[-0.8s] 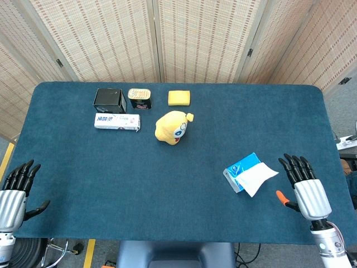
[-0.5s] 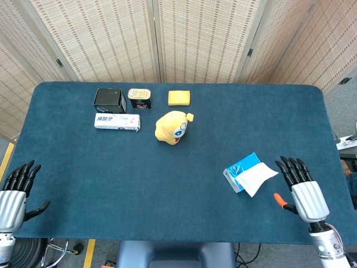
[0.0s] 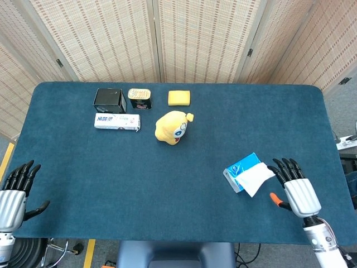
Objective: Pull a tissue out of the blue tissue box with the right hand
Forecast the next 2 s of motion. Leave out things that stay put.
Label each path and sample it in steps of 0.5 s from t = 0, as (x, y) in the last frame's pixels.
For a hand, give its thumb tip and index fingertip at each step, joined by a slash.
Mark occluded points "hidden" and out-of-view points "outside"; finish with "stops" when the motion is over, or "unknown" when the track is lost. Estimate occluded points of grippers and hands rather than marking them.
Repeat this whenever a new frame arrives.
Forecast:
white tissue: (255, 178) (255, 179) (257, 181) (261, 199) (259, 211)
right robot hand: (271, 194)/(268, 166) (264, 188)/(260, 173) (267, 188)/(263, 175) (274, 206)/(269, 191) (270, 216)/(265, 202)

